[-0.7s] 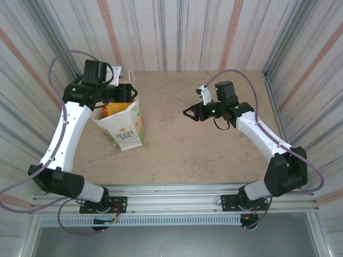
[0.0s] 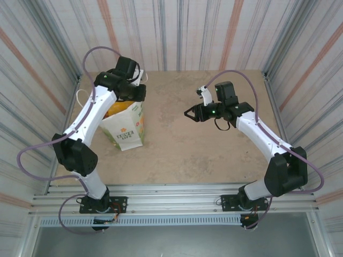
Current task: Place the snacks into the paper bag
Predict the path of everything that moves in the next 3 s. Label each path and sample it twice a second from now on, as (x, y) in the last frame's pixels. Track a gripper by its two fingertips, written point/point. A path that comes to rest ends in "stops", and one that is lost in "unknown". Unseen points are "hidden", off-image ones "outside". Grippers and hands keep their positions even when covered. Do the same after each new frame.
white paper bag with flower print: (119, 117) (139, 113) (161, 110) (166, 110) stops
orange snack pack: (118, 108) (140, 103) (165, 100) (169, 100) stops
robot's left gripper: (141, 97)/(144, 97) (162, 97)/(162, 97) (191, 96)/(195, 97) (171, 84)/(184, 89) (104, 103)/(127, 106) (100, 130)/(119, 129) (102, 123)/(120, 123)
robot's right gripper: (185, 114)/(192, 111) (186, 114)/(194, 111) (200, 114)/(208, 114) (206, 112)/(216, 112) (221, 111)/(237, 115) (230, 116)/(247, 119) (226, 121)/(243, 122)

